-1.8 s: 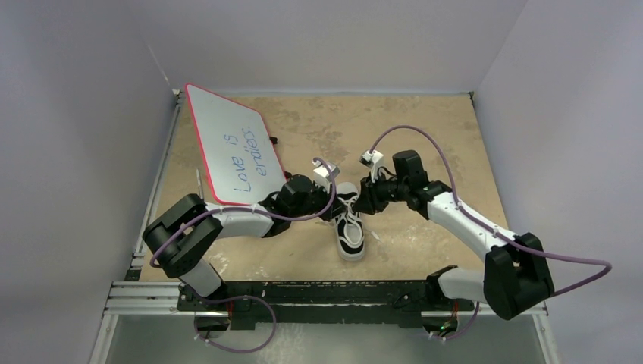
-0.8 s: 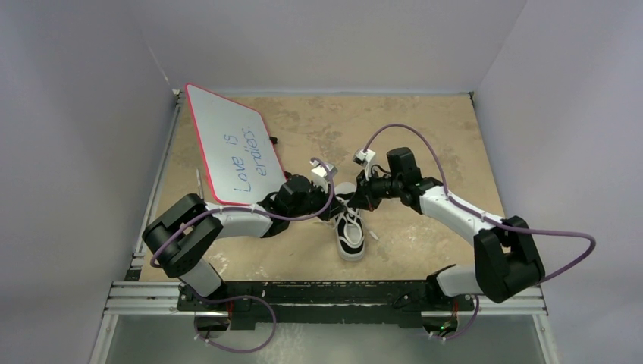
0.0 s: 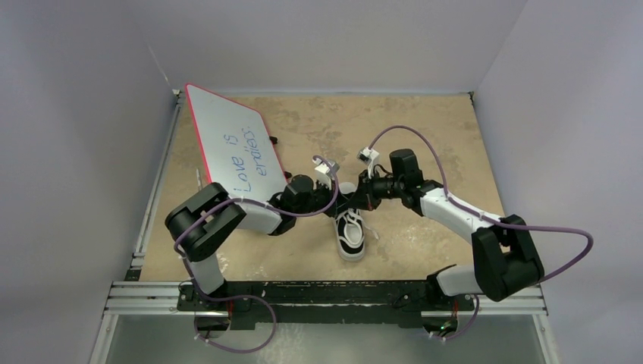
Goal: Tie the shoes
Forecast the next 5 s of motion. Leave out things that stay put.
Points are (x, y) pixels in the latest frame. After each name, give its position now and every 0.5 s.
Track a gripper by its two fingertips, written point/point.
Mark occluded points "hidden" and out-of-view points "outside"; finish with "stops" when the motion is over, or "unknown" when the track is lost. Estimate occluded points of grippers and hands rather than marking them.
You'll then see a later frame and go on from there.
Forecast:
robot's left gripper: (354, 204)/(354, 204) (355, 206)/(356, 206) (355, 206)/(355, 207) (355, 206)/(355, 207) (355, 207)/(355, 207) (354, 207)/(355, 207) (352, 208)/(353, 208) (333, 203)/(345, 211) (328, 213)/(338, 219) (334, 218)/(336, 219) (329, 230)/(329, 230)
robot's right gripper: (345, 205)/(345, 205) (352, 201)/(355, 199) (361, 201)/(365, 199) (357, 200)/(359, 199) (354, 202)/(356, 201) (352, 205)/(353, 204) (351, 204)/(351, 204) (352, 206)/(352, 206) (352, 206)/(352, 206) (358, 195)/(358, 195) (365, 202)/(365, 202)

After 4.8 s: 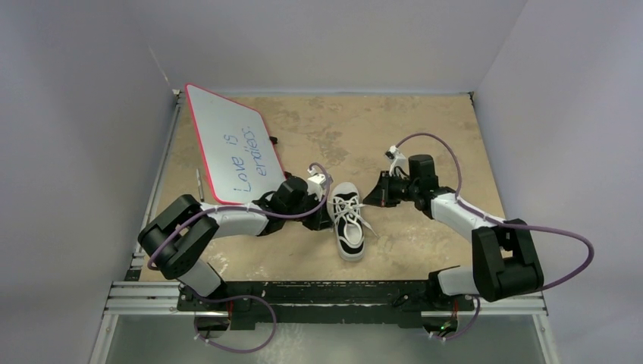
robot's left gripper: (333, 224)/(334, 224) (324, 232)/(325, 233) (323, 233)/(324, 233) (325, 233)/(326, 233) (329, 230)/(330, 230) (329, 232)/(329, 232) (332, 235)/(332, 235) (327, 236)/(328, 236) (325, 235)/(329, 235) (305, 223)/(317, 225) (298, 206)/(314, 211)
robot's right gripper: (363, 200)/(363, 200) (371, 199)/(371, 199) (373, 196)/(373, 196) (361, 190)/(371, 194) (356, 192)/(360, 196) (360, 197)/(360, 197) (370, 196)/(370, 196) (375, 197)/(375, 197) (375, 198)/(378, 199) (385, 181)/(403, 181) (410, 148)/(441, 149)

